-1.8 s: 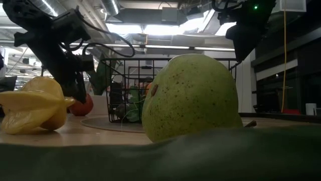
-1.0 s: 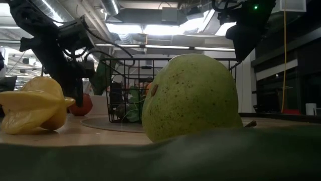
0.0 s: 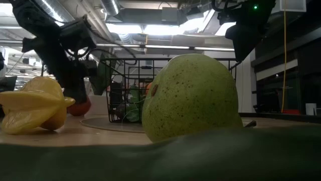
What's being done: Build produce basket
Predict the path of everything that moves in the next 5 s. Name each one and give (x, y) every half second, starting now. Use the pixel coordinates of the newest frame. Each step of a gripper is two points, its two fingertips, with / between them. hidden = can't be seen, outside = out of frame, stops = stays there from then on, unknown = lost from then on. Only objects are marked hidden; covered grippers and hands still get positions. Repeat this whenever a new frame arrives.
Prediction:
red pomegranate: (79, 104) (102, 103) (93, 104) (95, 104) (102, 104) (101, 105) (102, 105) (102, 105) (103, 105) stops
robot's left gripper: (88, 99)/(88, 99) (105, 70)/(105, 70) (113, 58)/(113, 58) (91, 74)/(93, 77) (89, 92)/(92, 97) (84, 103)/(88, 107) (88, 104)/(90, 107) (89, 106)/(91, 108) (89, 104)/(92, 107) (92, 103)/(94, 106) (93, 104)/(93, 104)

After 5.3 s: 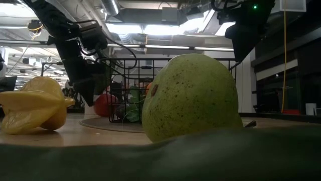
red pomegranate: (106, 105) (109, 84) (138, 43) (141, 87) (139, 89) stops
robot's left gripper: (93, 104)/(93, 104) (96, 83)/(96, 83) (124, 48)/(124, 48) (120, 47)/(120, 45) (80, 59)/(80, 54) (57, 84)/(52, 84) (62, 99)/(57, 101) (55, 111)/(49, 114) (49, 113)/(42, 116) (39, 115)/(29, 118) (37, 118)/(25, 121)

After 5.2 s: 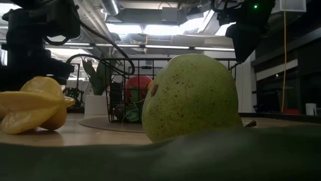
yellow pear: (12, 107) (11, 100) (36, 80) (81, 51) hidden hidden hidden hidden hidden hidden hidden
robot's left gripper: (33, 119)/(25, 121) (39, 110)/(39, 110) (63, 66)/(63, 66) (111, 27)/(111, 27) (163, 1)/(163, 1) (158, 11)/(159, 14) (127, 12)/(126, 13) (106, 22)/(105, 19) (93, 18)/(92, 14) (96, 29)/(95, 26) (94, 54)/(92, 54)
robot's right gripper: (238, 66)/(241, 64) (239, 67)/(242, 65) (239, 67)/(242, 65) (240, 67)/(243, 65) (239, 68)/(242, 66) (241, 68)/(243, 67) (241, 69)/(244, 67) (257, 71)/(259, 71) (270, 50)/(274, 56) outside outside/(189, 9)

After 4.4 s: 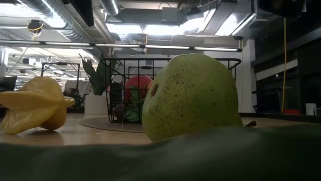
yellow starfruit: (34, 105) (34, 105) (34, 105) (34, 105) (34, 105) (34, 105) (34, 105) (29, 103) (25, 101) (42, 53) (95, 20)
robot's left gripper: (96, 24)/(94, 20) (95, 54)/(93, 54) (71, 50)/(65, 49) (42, 48)/(30, 44) (68, 44)/(63, 41) (62, 43)/(55, 39) (62, 69)/(49, 69) (61, 94)/(48, 98) (55, 96)/(53, 96) (52, 52)/(52, 52) outside
robot's right gripper: outside/(221, 0) outside/(187, 21) outside/(218, 24) (226, 25)/(224, 44) (213, 23)/(215, 41) (213, 23)/(214, 40) (211, 19)/(213, 38) stops

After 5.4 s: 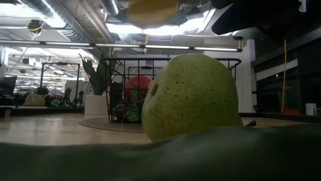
yellow starfruit: (153, 9) (163, 19) hidden hidden hidden hidden hidden hidden hidden hidden hidden
robot's left gripper: outside (177, 8)/(177, 8) (175, 14)/(178, 11) (163, 25)/(166, 20) (133, 4)/outside outside outside outside outside outside outside
robot's right gripper: (212, 17)/(213, 36) (212, 18)/(213, 37) (212, 17)/(213, 36) (212, 17)/(213, 36) (212, 17)/(213, 36) (212, 17)/(213, 36) (246, 45)/(237, 58) (256, 91)/(247, 93) (245, 126)/(238, 121) (247, 129)/(239, 125) (236, 135)/(231, 130)

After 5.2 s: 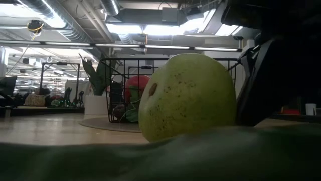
green speckled pear: (188, 101) (184, 100) (191, 98) (174, 88) (162, 50) (168, 29) (177, 14) (187, 0) (177, 12) (172, 32) (180, 73)
robot's right gripper: (235, 134)/(230, 129) (235, 134)/(231, 131) (232, 132)/(232, 132) (222, 104)/(222, 104) (191, 22)/(191, 22) outside outside outside outside (174, 2)/(173, 2) (174, 6)/outside

